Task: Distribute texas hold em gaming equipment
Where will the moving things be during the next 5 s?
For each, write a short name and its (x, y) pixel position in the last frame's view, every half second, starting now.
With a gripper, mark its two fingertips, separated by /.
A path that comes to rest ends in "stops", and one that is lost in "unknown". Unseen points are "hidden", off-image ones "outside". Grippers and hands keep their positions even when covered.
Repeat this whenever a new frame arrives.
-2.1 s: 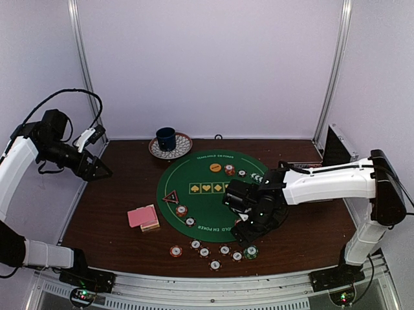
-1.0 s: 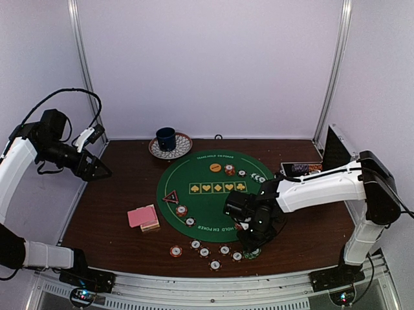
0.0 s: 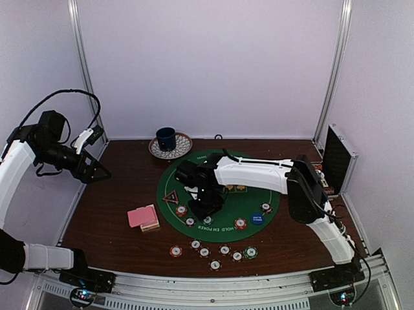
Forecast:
robot's right gripper: (202, 219)/(210, 214) (197, 213)/(204, 209) (196, 215)/(206, 210) (210, 210)/(228, 200) (245, 250)/(264, 235) (243, 253)/(258, 243) (244, 252)/(255, 245) (245, 251)/(261, 241) (247, 260)/(265, 249) (248, 260)/(263, 251) (249, 257)/(259, 252)

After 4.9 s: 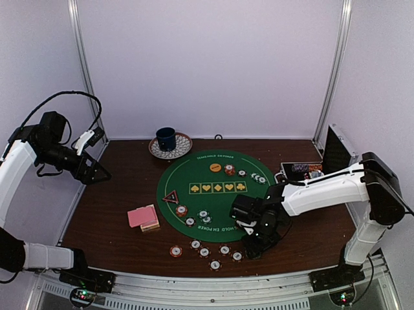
robot's left gripper: (99, 167)/(110, 177) (99, 167)/(110, 177) (99, 167)/(110, 177) (103, 177)/(113, 188) (122, 197)/(129, 213) (132, 205)/(136, 224) (135, 209)/(138, 230) (137, 209)/(140, 229) (138, 208)/(139, 229) (133, 210)/(134, 232) (134, 207)/(135, 229)
robot's right gripper: (249, 258)/(259, 252) (244, 238)/(254, 233) (243, 211)/(252, 207) (239, 213)/(248, 209) (234, 208)/(256, 199) (233, 184)/(258, 177) (234, 183)/(259, 177) (235, 182)/(260, 177) (236, 186)/(261, 180) stops

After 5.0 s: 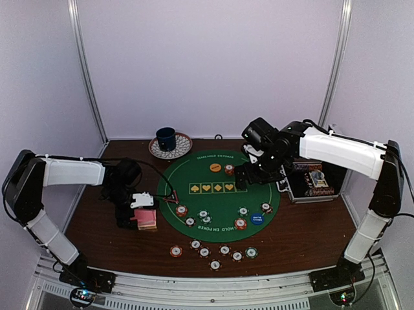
deck of red-backed cards: (142, 216) (142, 216) (142, 216) (143, 216) (143, 209) (146, 192) (154, 184) stops
red-backed playing card: (142, 215) (142, 215) (142, 215) (143, 215) (143, 208) (146, 191) (154, 183) stops
robot's left gripper: (134, 207)/(135, 229) (136, 210)/(136, 229) (135, 210)/(134, 230) (135, 213)/(135, 227) (135, 208)/(134, 223) (139, 190)/(139, 206) (148, 186)/(148, 201) (149, 187)/(149, 202) (149, 188)/(149, 203) (152, 182)/(152, 203) (157, 181)/(156, 203)
robot's right gripper: (237, 186)/(262, 181) (238, 187)/(260, 183) (238, 189)/(260, 185) (240, 188)/(259, 184) (239, 187)/(257, 185) (207, 175)/(224, 182) (171, 181)/(185, 192) (162, 180)/(172, 192) (156, 183)/(162, 193) (156, 184)/(157, 188) (155, 184)/(157, 187)

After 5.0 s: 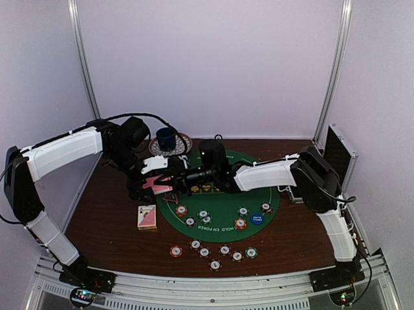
robot's left gripper: (156, 181)/(155, 203) (157, 184)/(156, 203) (158, 184)/(158, 204) (159, 187)/(159, 205) (158, 186)/(158, 202) (157, 190)/(157, 205) stops
robot's right gripper: (156, 184)/(157, 187) (156, 187)/(158, 190) (157, 189)/(158, 192) (157, 190)/(158, 193) (156, 189)/(158, 192) (155, 190)/(157, 193) (156, 190)/(157, 193) (156, 190)/(159, 194) (157, 190)/(163, 198) (163, 188)/(169, 195) (166, 186)/(171, 192)

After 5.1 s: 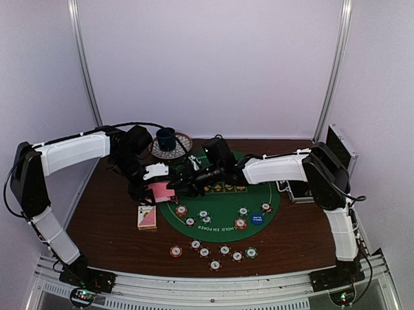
deck of red-backed cards: (159, 192) (159, 192) (156, 192) (151, 192) (148, 192) (149, 192) (149, 192) (148, 192) (150, 188) (153, 184) (154, 182)
red-backed playing card: (162, 190) (162, 189) (170, 183) (176, 178) (174, 180) (174, 184) stops
red-backed playing card: hidden hidden (153, 191) (151, 191) (148, 191) (149, 191) (149, 191) (148, 191) (150, 187) (153, 182) (154, 180)
robot's left gripper: (154, 190)/(154, 204) (153, 190)/(153, 204) (151, 189)/(151, 203) (146, 191)/(146, 204) (144, 190)/(145, 204) (145, 191)/(145, 204) (145, 191)/(145, 205) (144, 191)/(145, 205) (146, 188)/(146, 202) (150, 184)/(151, 197) (151, 182)/(153, 194)
robot's right gripper: (167, 188)/(171, 193) (168, 187)/(168, 189) (177, 185)/(177, 185) (186, 172)/(186, 172) (181, 180)/(181, 180) (177, 177)/(187, 184) (187, 176)/(209, 180) (203, 200)/(229, 197) (205, 189)/(227, 194) (172, 179)/(186, 189) (157, 179)/(169, 189)

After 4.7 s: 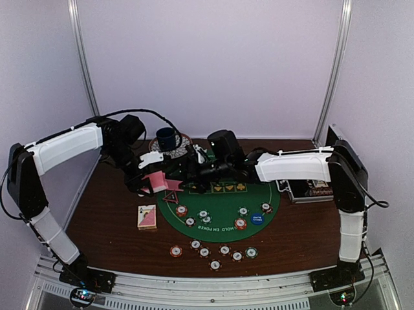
red-backed playing card: (154, 181) (154, 180) (154, 180) (154, 180) (154, 181) (157, 180) (161, 179) (160, 180) (161, 177) (179, 162) (211, 143)
robot's right gripper: (165, 178)/(178, 188) (154, 179)/(165, 189) (150, 181)/(160, 190) (158, 179)/(167, 190) (151, 178)/(160, 189) (153, 178)/(162, 187) (164, 175)/(171, 183) (166, 176)/(168, 180) (171, 172)/(171, 172) (185, 158)/(185, 158) (222, 136)/(222, 136)

